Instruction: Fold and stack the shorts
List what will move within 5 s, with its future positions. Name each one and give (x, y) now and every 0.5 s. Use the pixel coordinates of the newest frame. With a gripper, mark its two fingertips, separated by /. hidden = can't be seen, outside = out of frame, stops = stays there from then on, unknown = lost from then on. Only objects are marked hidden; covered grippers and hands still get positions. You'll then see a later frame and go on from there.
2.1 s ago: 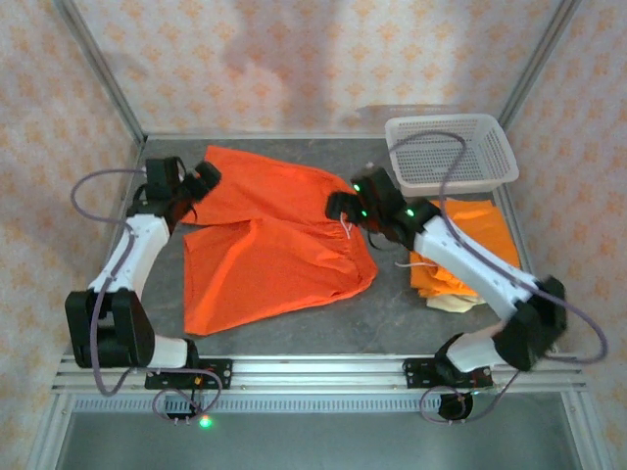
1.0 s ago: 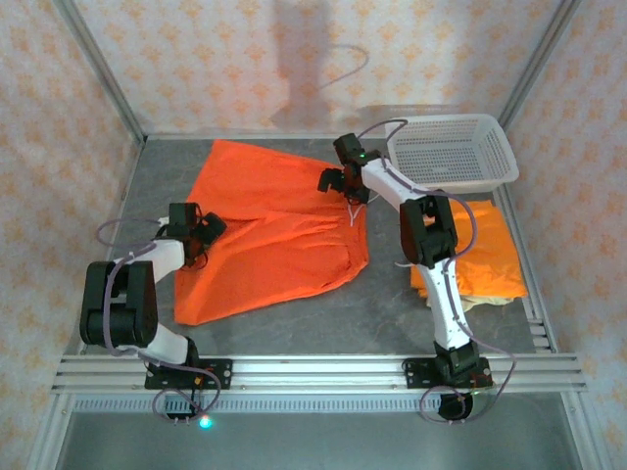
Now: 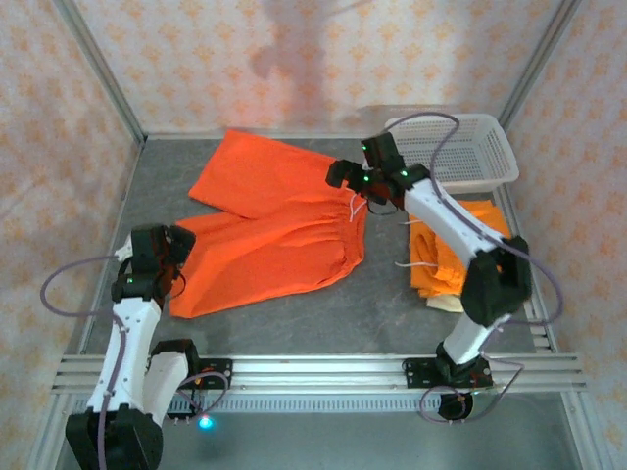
red-orange shorts: (268, 224) (268, 224) (268, 224) (268, 224) (269, 222) (273, 217) (273, 217) (277, 201) (265, 202) (265, 200) (271, 197)
robot's left gripper: (167, 270)/(183, 237) (177, 321)/(190, 289) (189, 328)/(197, 308) (189, 325)/(198, 309) (193, 300)/(195, 298) (192, 270)/(192, 270) (192, 270)/(192, 270) (171, 239)/(171, 239) (154, 211)/(154, 211) (178, 162)/(178, 162) (206, 130)/(206, 130)
robot's right gripper: (333, 177)/(364, 188) (350, 226)/(379, 239) (352, 227)/(381, 240) (353, 230)/(382, 244) (353, 236)/(382, 249) (353, 251)/(375, 263) (350, 260)/(358, 265) (358, 241)/(358, 241) (362, 232)/(362, 232) (365, 227)/(365, 227) (370, 217)/(370, 217)

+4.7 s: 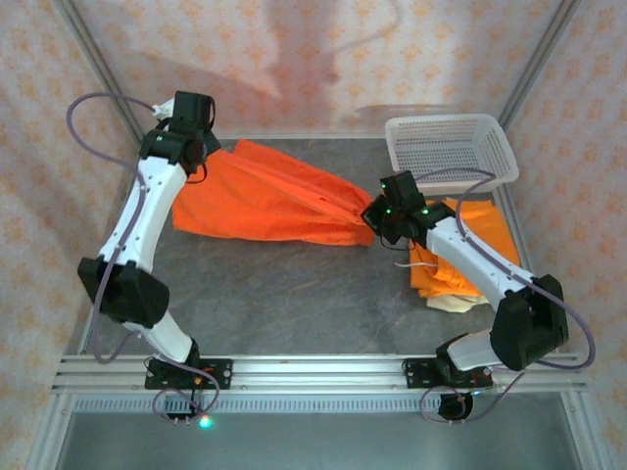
red-orange shorts: (266, 199) (273, 196) (279, 197) (280, 197) (281, 197) (280, 209) (274, 224) (273, 227) (273, 226) (273, 226) (283, 226)
robot's left gripper: (191, 145)/(191, 145) (217, 124)/(217, 124) (224, 123)/(245, 111) (210, 149)/(239, 128) (226, 199)/(251, 181) (211, 225)/(234, 204) (189, 243)/(213, 218) (189, 237)/(217, 217) (203, 259)/(230, 240) (203, 257)/(230, 239) (195, 239)/(221, 218)
robot's right gripper: (369, 220)/(369, 220) (370, 214)/(370, 214) (382, 186)/(395, 213) (341, 174)/(361, 200) (342, 180)/(361, 203) (341, 186)/(362, 208) (323, 191)/(351, 208) (352, 209)/(383, 220) (359, 227)/(381, 233) (359, 230)/(371, 234) (366, 225)/(367, 226)

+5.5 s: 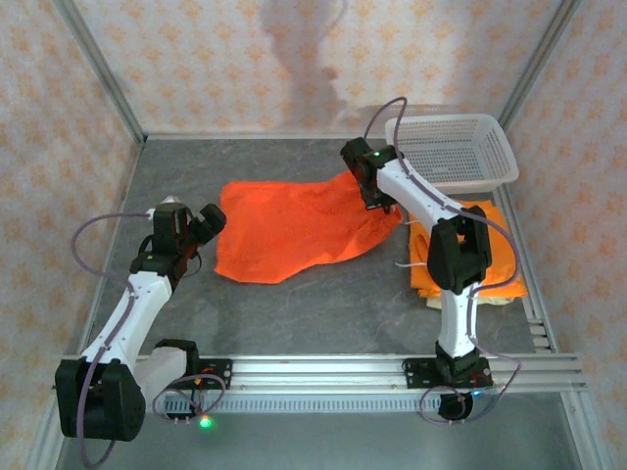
red-orange shorts: (298, 226) (338, 227) (327, 230) (316, 233) stops
robot's left gripper: (190, 235)/(216, 213) (190, 236)/(216, 214) (193, 241)/(218, 219) (203, 238)/(227, 216) (251, 232)/(254, 229) (272, 249)/(272, 249) (274, 247)/(274, 247) (275, 247)/(275, 247) (272, 248)/(274, 247) (236, 231)/(260, 217) (261, 242)/(284, 229)
robot's right gripper: (391, 199)/(391, 199) (408, 167)/(409, 167) (365, 180)/(365, 180) (348, 188)/(348, 188) (345, 189)/(346, 189) (345, 189)/(346, 188) (333, 190)/(334, 190) (307, 209)/(308, 209) (275, 225)/(292, 224) (303, 161)/(339, 168) (345, 202)/(379, 212)

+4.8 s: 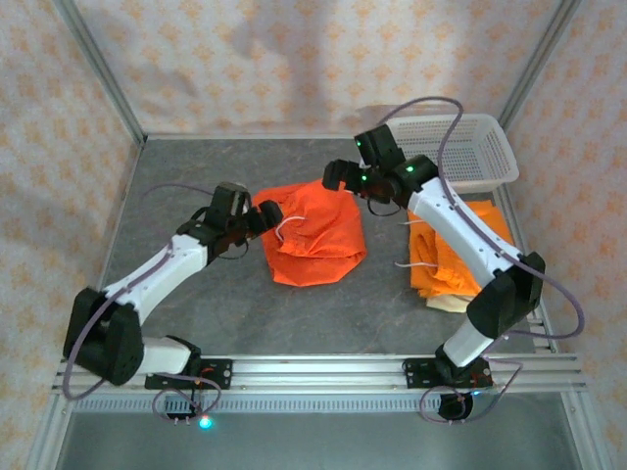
red-orange shorts: (312, 232) (312, 232) (315, 227) (295, 231) (287, 231) stops
robot's left gripper: (253, 227)/(277, 213) (271, 239)/(291, 228) (289, 221)/(289, 221) (263, 224)/(263, 224) (242, 246)/(261, 235) (260, 217)/(278, 200) (261, 222)/(277, 204) (257, 217)/(272, 199) (256, 234)/(276, 215) (260, 250)/(280, 232) (252, 223)/(276, 208)
robot's right gripper: (331, 179)/(366, 188) (351, 198)/(385, 208) (354, 203)/(388, 213) (356, 210)/(390, 220) (330, 227)/(361, 237) (301, 207)/(322, 229) (304, 222)/(320, 248) (308, 228)/(323, 253) (305, 186)/(322, 212) (310, 198)/(332, 220) (319, 215)/(347, 222)

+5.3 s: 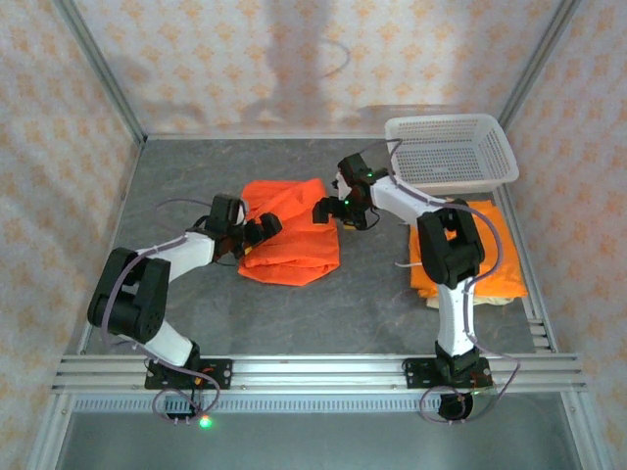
red-orange shorts: (288, 232) (290, 226) (289, 223) (293, 225) (349, 227) (384, 224) (419, 221) (455, 217) (459, 220) (459, 227) (457, 238)
robot's left gripper: (254, 243)/(278, 227) (256, 237)/(279, 222) (256, 235)/(279, 220) (252, 237)/(275, 221) (248, 241)/(271, 224) (248, 244)/(271, 227) (249, 244)/(272, 226) (250, 244)/(272, 226) (251, 241)/(273, 224) (250, 241)/(273, 224) (242, 233)/(266, 216)
robot's right gripper: (318, 223)/(343, 226) (314, 225)/(335, 228) (316, 223)/(322, 225) (326, 226)/(326, 226) (380, 217)/(380, 217) (419, 211)/(419, 211) (440, 199)/(440, 199) (485, 200)/(485, 200) (501, 201)/(501, 201) (509, 207)/(528, 200) (442, 192)/(480, 206)

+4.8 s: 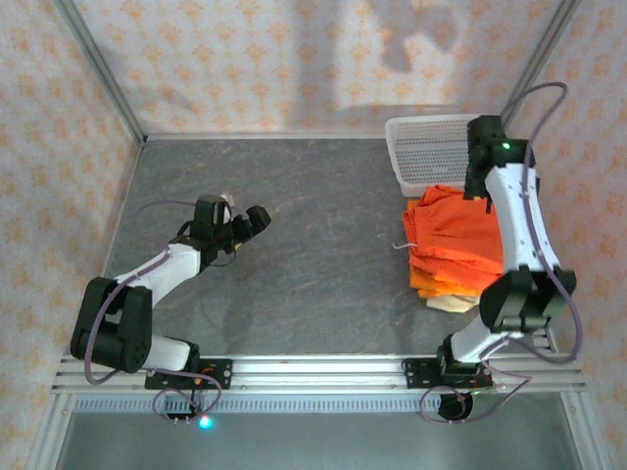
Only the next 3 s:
robot's left gripper: (244, 234)/(267, 218) (240, 235)/(264, 219) (231, 235)/(256, 219) (171, 228)/(205, 211) (157, 250)/(192, 234) (165, 237)/(200, 225) (181, 220)/(216, 213)
robot's right gripper: (485, 195)/(526, 198) (408, 225)/(435, 246) (405, 248)/(430, 270) (426, 210)/(457, 224) (424, 213)/(457, 221) (420, 212)/(451, 218) (419, 212)/(451, 218)

